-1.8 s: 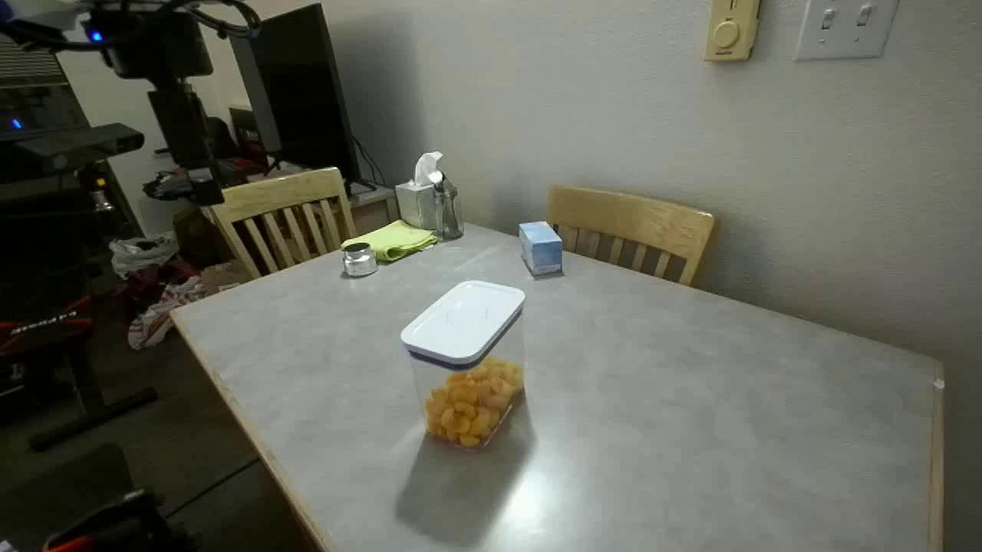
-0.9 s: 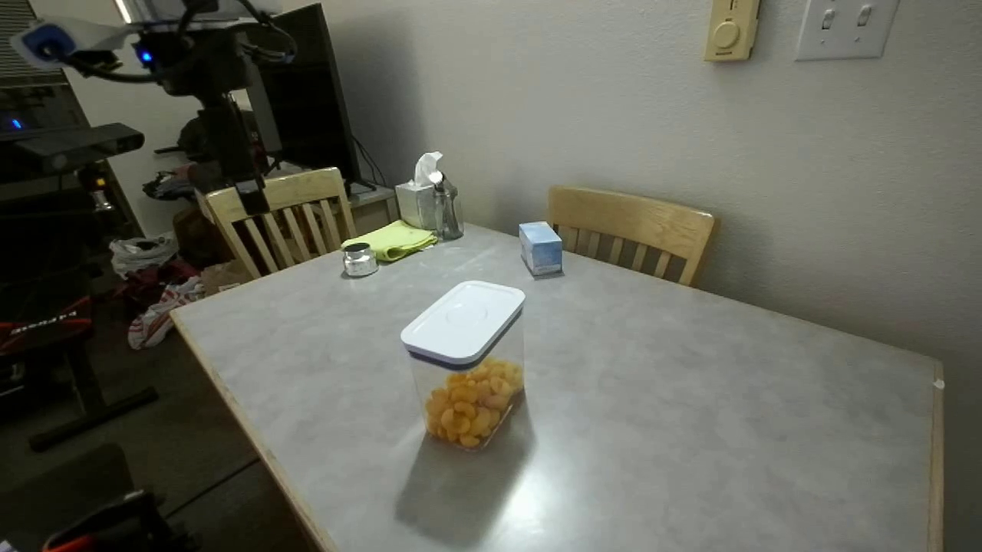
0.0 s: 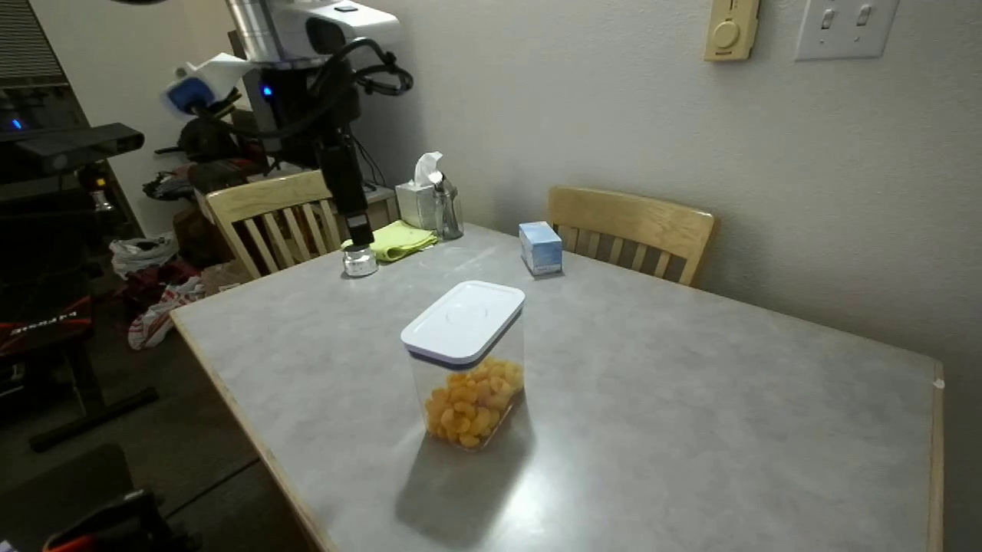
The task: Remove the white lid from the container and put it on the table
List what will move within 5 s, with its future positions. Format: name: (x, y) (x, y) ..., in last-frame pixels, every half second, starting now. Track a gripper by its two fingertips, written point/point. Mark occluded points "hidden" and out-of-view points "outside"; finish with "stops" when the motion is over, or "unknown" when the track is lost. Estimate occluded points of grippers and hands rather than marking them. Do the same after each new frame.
gripper: (363, 241)/(352, 210) (433, 274)/(409, 235) (463, 274)/(441, 248) (480, 250)/(474, 246) (474, 274)/(474, 274) (468, 293)/(467, 292) (456, 312)/(455, 311) (450, 322)/(449, 322) (458, 310)/(458, 309) (472, 317)/(471, 317) (476, 318)/(475, 318)

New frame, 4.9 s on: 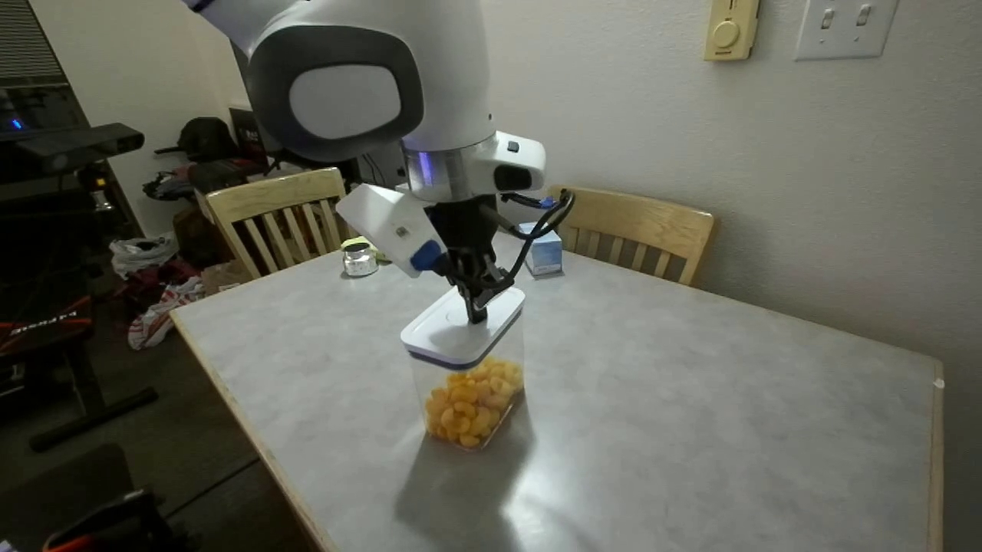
gripper: (476, 318)/(476, 318) (470, 313)/(470, 313) (467, 310)/(467, 310) (464, 307)/(464, 306) (460, 304)/(460, 303) (460, 309)/(460, 308) (460, 309)/(459, 309) (461, 311)/(456, 308) (466, 297)/(436, 281) (464, 304)/(421, 280) (467, 311)/(428, 289)

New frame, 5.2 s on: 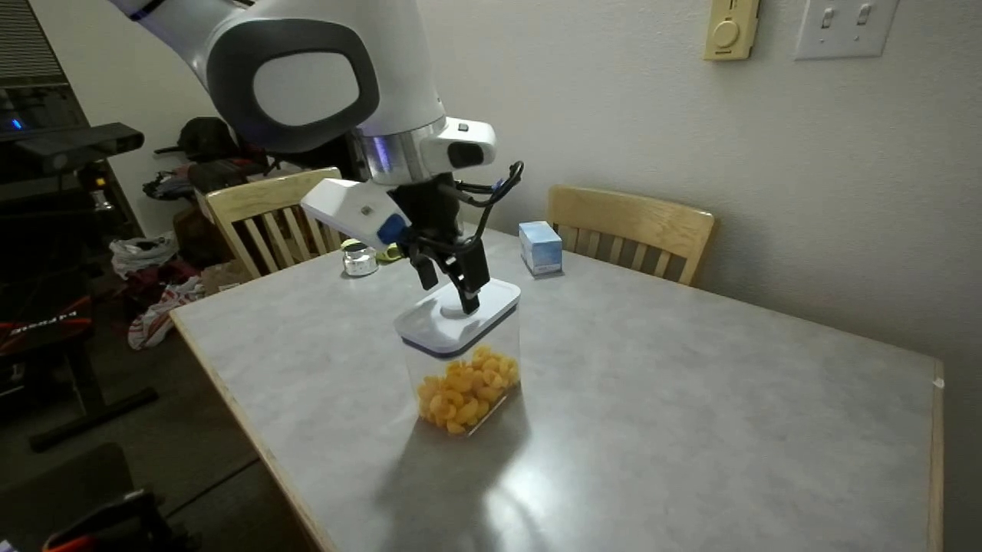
white rectangular lid: (457, 314) (458, 314) (462, 314) (462, 314) (462, 314) (462, 314) (462, 314) (462, 314) (452, 284) (440, 246) (407, 230)
gripper: (469, 309)/(431, 287) (472, 313)/(438, 293) (478, 313)/(444, 293) (484, 310)/(450, 290) (484, 304)/(461, 291) (484, 309)/(449, 287) (482, 306)/(459, 291) (482, 305)/(459, 290) (482, 277)/(461, 263) (466, 232)/(445, 220) (425, 219)/(406, 208)

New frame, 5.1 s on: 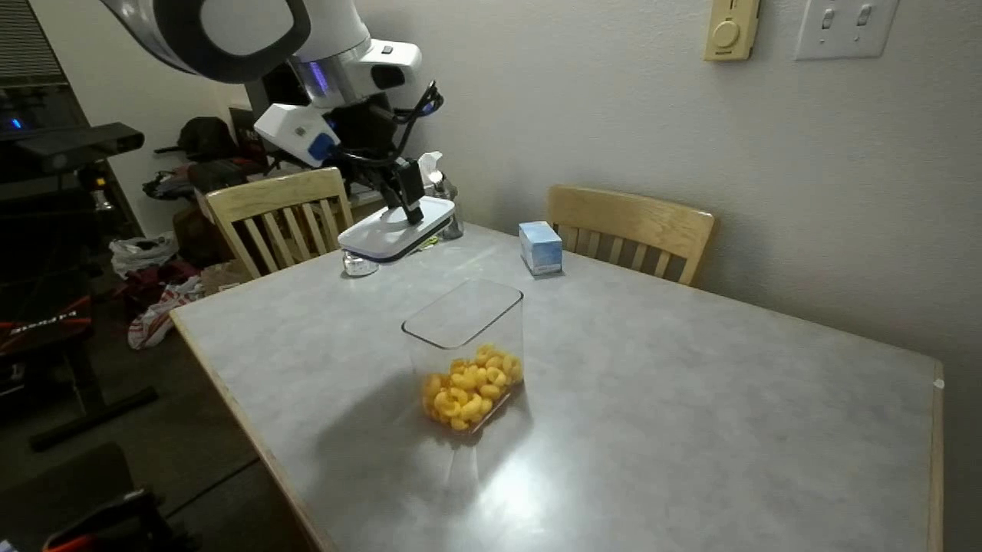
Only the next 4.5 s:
white rectangular lid: (396, 228) (373, 247) (361, 277) (350, 308) (339, 339) (355, 352) (375, 355) (381, 353) stops
gripper: (415, 220)/(396, 209) (389, 239)/(374, 228) (384, 271)/(374, 260) (364, 304)/(356, 290) (356, 335)/(345, 320) (373, 347)/(360, 333) (394, 350)/(383, 335) (396, 348)/(384, 333) (402, 328)/(382, 303) (389, 293)/(368, 270)

